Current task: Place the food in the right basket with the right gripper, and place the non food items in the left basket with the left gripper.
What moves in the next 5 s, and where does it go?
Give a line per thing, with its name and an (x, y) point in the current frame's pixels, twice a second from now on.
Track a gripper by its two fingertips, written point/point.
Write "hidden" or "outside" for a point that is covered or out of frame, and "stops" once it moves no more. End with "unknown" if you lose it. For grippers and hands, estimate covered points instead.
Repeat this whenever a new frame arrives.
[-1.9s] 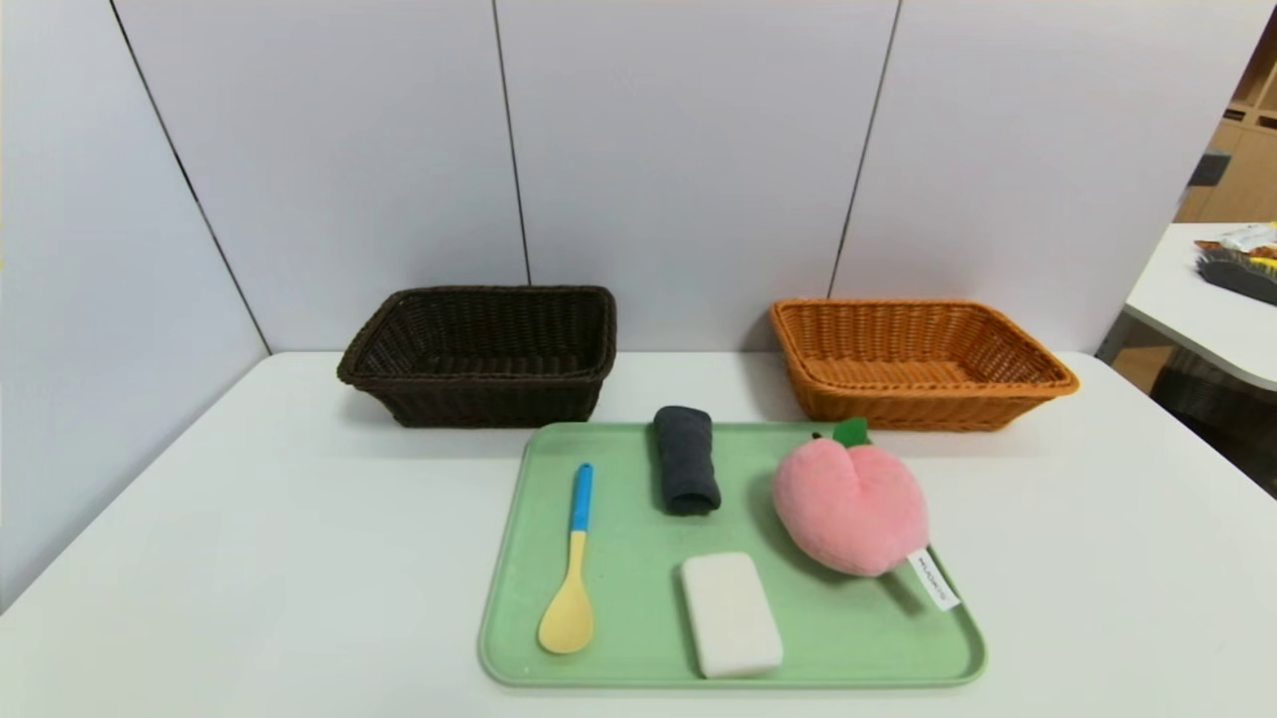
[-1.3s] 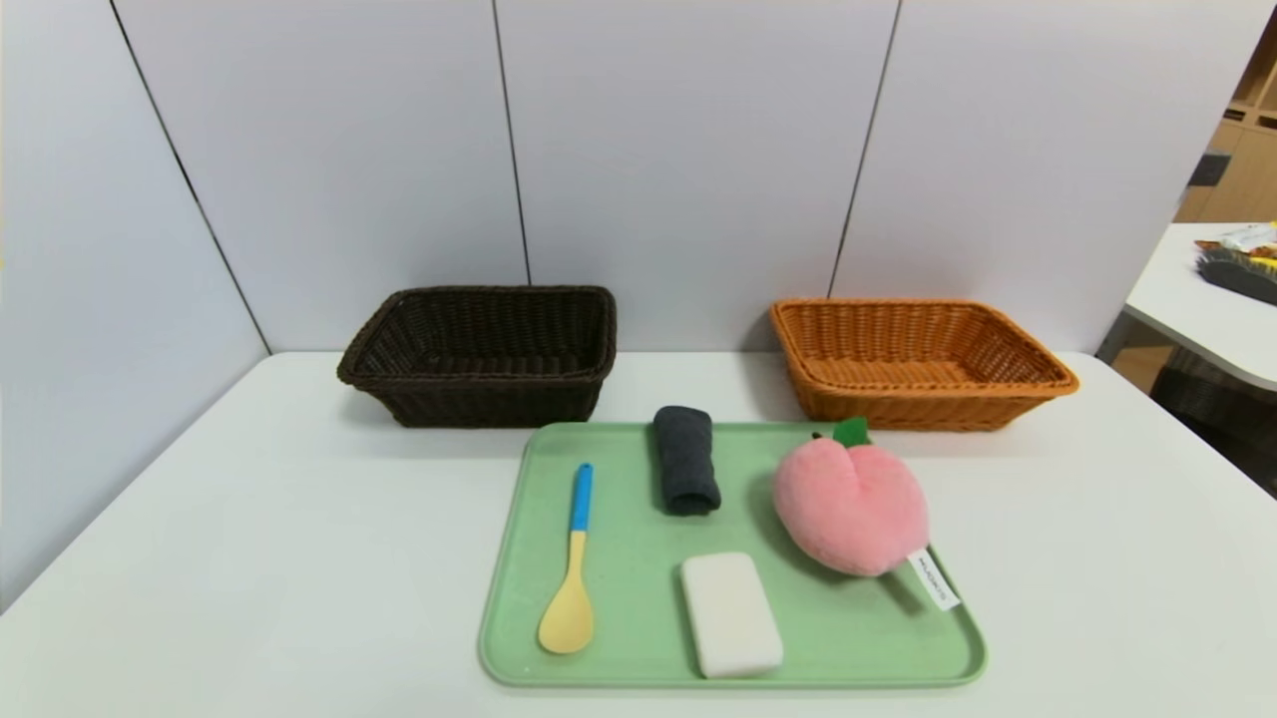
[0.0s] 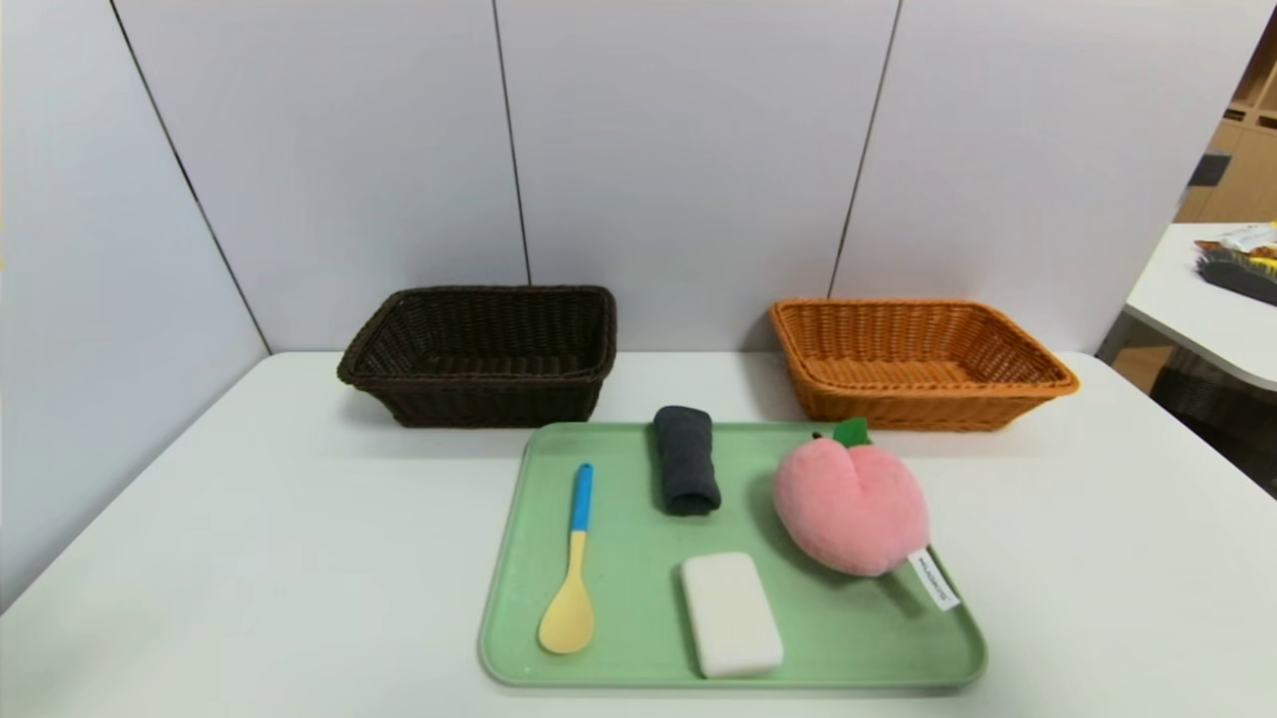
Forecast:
robot's left gripper: outside (193, 298)/(312, 310) (309, 377)/(420, 386) (313, 387)/(424, 392) (315, 389)/(426, 395) (317, 401)/(428, 410) stops
robot's right gripper: outside/(1262, 124) (1002, 192)/(1115, 234) (822, 384)/(941, 410) (804, 448)/(923, 462) (815, 475)/(937, 476) (804, 488)/(925, 487) (805, 487)/(924, 484) (800, 502)/(915, 498) (797, 510)/(911, 510) (788, 507)/(899, 508) (801, 508)/(880, 509)

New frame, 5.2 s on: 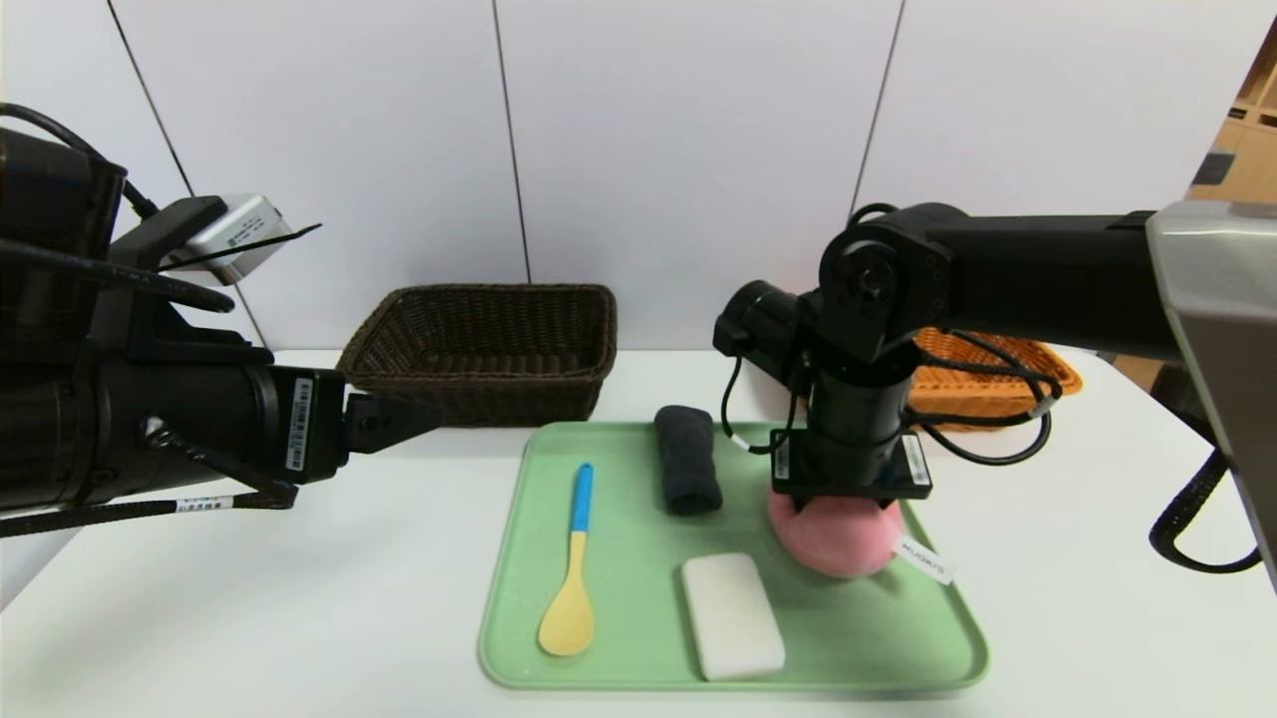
pink plush peach: (836, 513) (836, 514) (824, 504) (840, 393) (868, 247) (895, 258) (892, 296) (890, 307) (885, 334) (880, 347) (876, 347)
robot's left gripper: (324, 401)/(436, 412) (324, 402)/(436, 413) (324, 406)/(435, 417) (321, 415)/(433, 427) (320, 420)/(431, 433) (327, 415)/(437, 428) (332, 413)/(442, 426) (341, 409)/(450, 422) (348, 407)/(457, 420) (353, 404)/(462, 417) (359, 405)/(468, 420)
robot's right gripper: (810, 510)/(870, 511) (815, 514)/(864, 515) (803, 500)/(848, 503) (794, 415)/(839, 424) (856, 226)/(890, 245) (899, 256)/(927, 274) (889, 291)/(923, 312) (879, 289)/(936, 324) (877, 289)/(944, 329) (876, 287)/(946, 329) (885, 258)/(966, 306)

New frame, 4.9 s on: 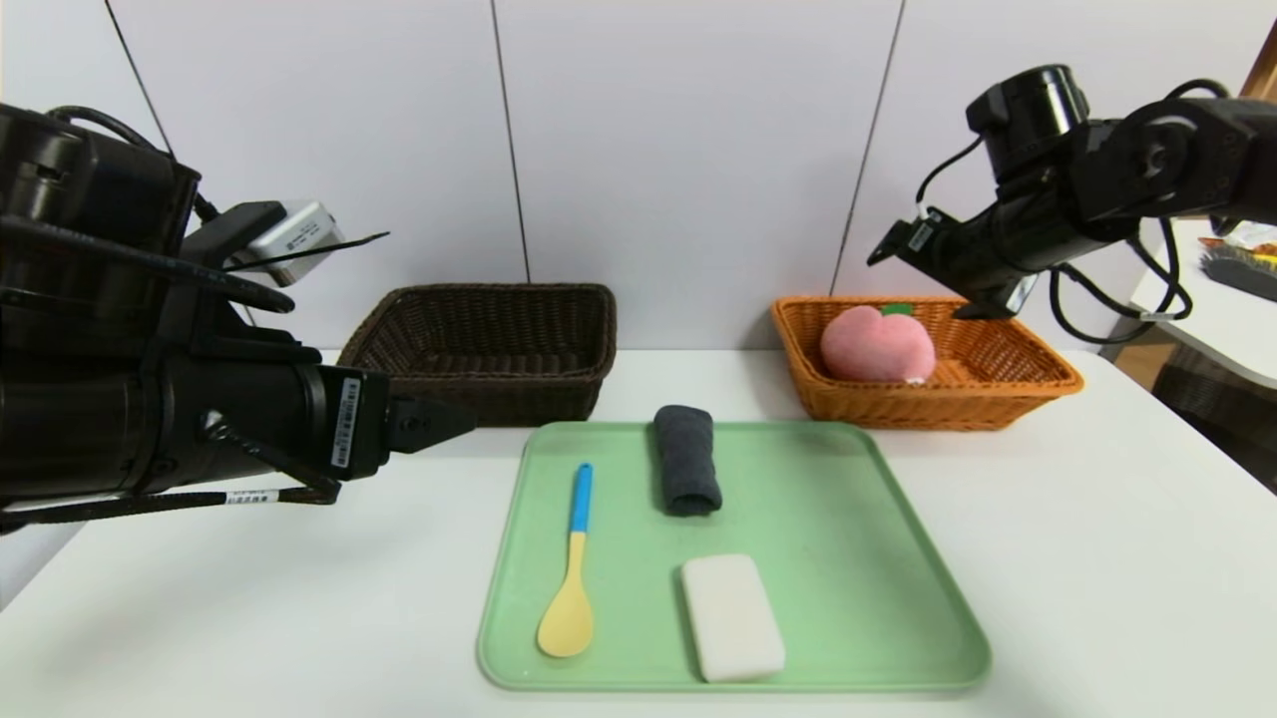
robot's left gripper: (359, 401)/(468, 416) (370, 434)/(481, 461) (376, 463)/(488, 507) (389, 464)/(500, 511) (492, 460)/(604, 514) (555, 454)/(662, 502) (549, 478)/(659, 508) (552, 506)/(662, 514) (533, 514)/(638, 521) (531, 519)/(635, 527) (531, 522)/(632, 533)
robot's right gripper: (880, 265)/(958, 311) (898, 266)/(1014, 320) (976, 291)/(1122, 311) (1059, 372)/(1195, 316) (1136, 496)/outside outside outside stops

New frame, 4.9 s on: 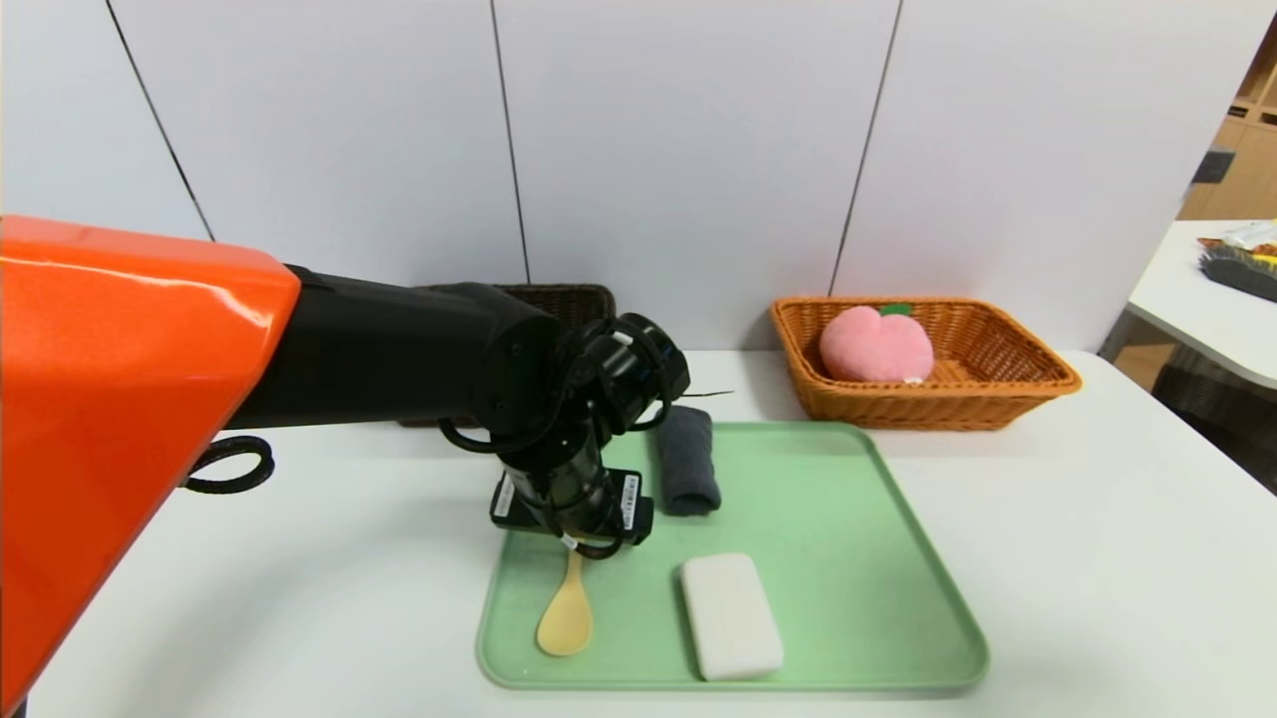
yellow spoon with blue handle: (573, 568) (573, 568) (573, 568) (573, 568) (573, 568) (573, 568) (573, 568) (573, 568) (571, 566) (569, 561) (565, 494)
robot's left gripper: (532, 521)/(632, 533) (526, 522)/(626, 533) (525, 524)/(624, 534) (525, 528)/(624, 537) (526, 528)/(625, 537) (529, 531)/(628, 539) (524, 536)/(624, 544) (551, 535)/(603, 538) (574, 535)/(581, 535) (580, 520)/(587, 520) (583, 439)/(591, 439)

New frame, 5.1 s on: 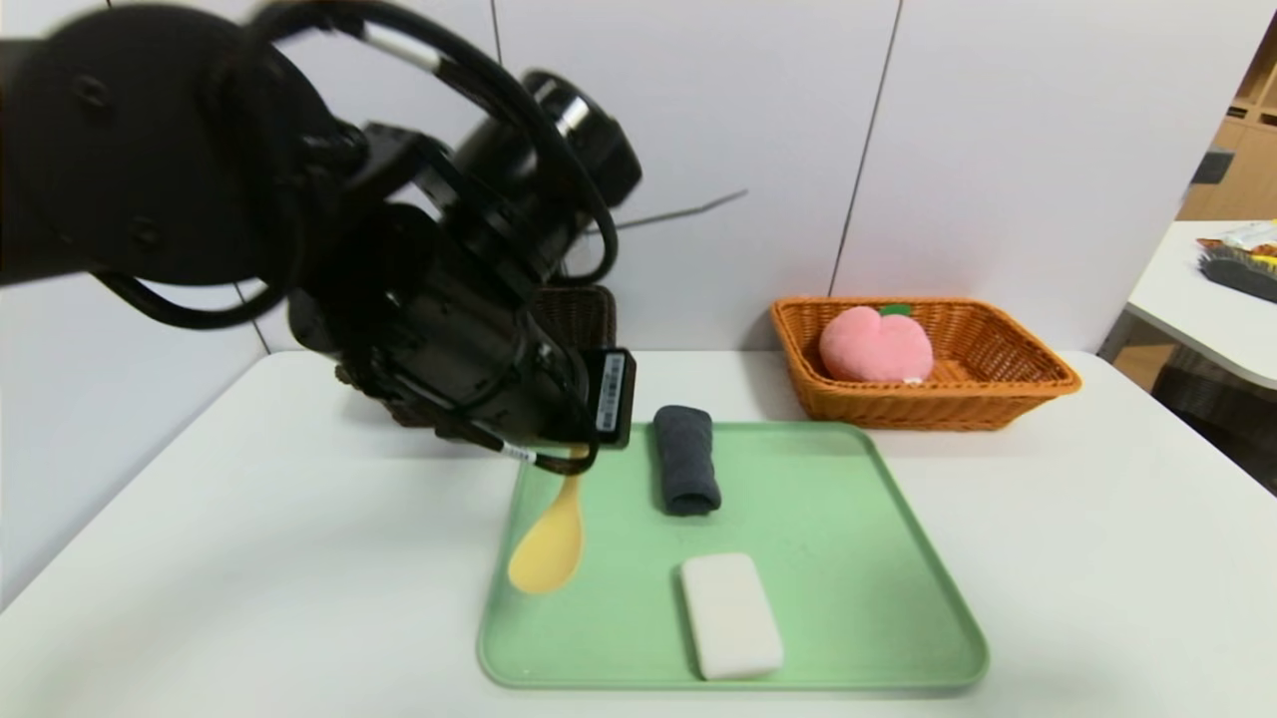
yellow spoon with blue handle: (565, 483) (505, 308) (484, 287) (473, 305) (462, 323) (478, 340) (497, 358) (505, 365) hidden hidden hidden
robot's left gripper: (577, 405)/(585, 405) (500, 242)/(506, 241) (474, 246)/(479, 244) (448, 269)/(453, 267) (436, 286)/(454, 278) (417, 291)/(471, 270) (449, 245)/(536, 231) (563, 333)/(680, 317) (613, 405)/(727, 402) (645, 428)/(750, 439) (638, 431)/(729, 446)

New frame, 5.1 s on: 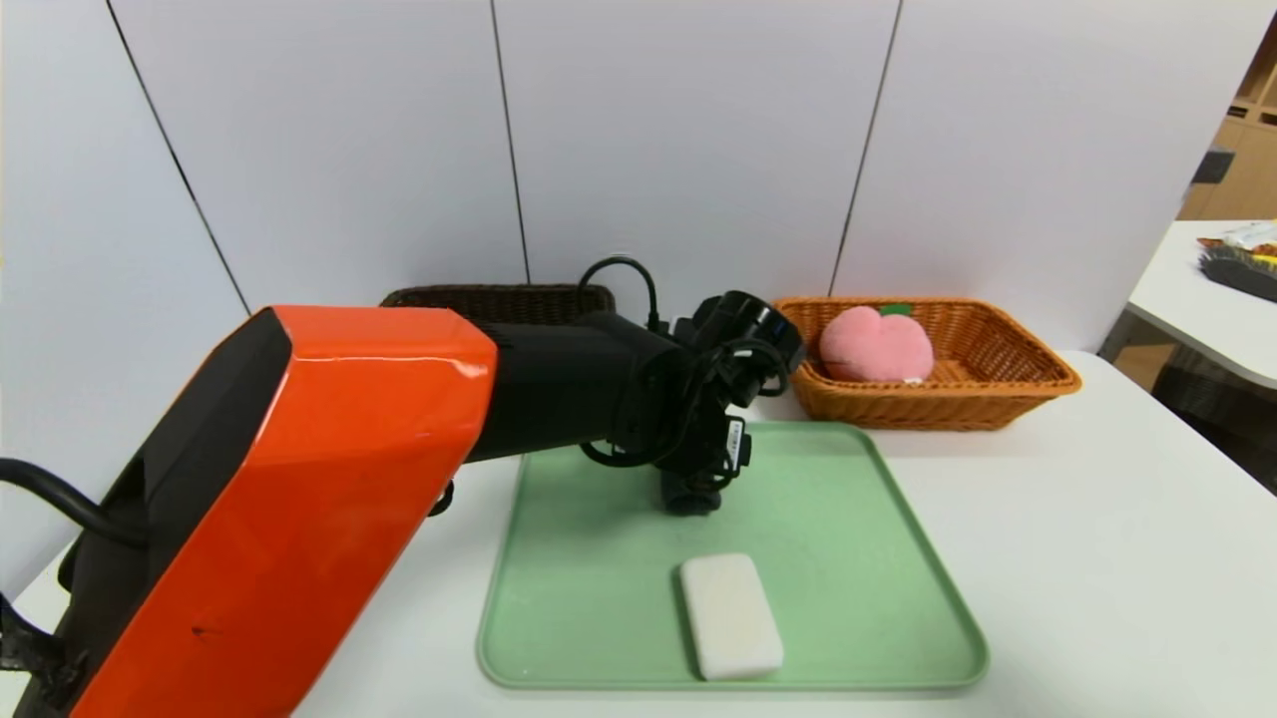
rolled dark gray towel: (686, 461) (686, 461) (686, 460) (684, 457) (680, 399) (601, 304) (496, 280) (491, 330) (497, 348) stops
robot's left gripper: (634, 431)/(722, 446) (633, 437)/(720, 451) (649, 442)/(703, 451) (670, 440)/(680, 441) (693, 388)/(705, 389) (589, 225)/(601, 227) (484, 266)/(494, 266) (487, 318)/(497, 318) (486, 333)/(495, 333) (464, 329)/(513, 330) (459, 293)/(534, 295)

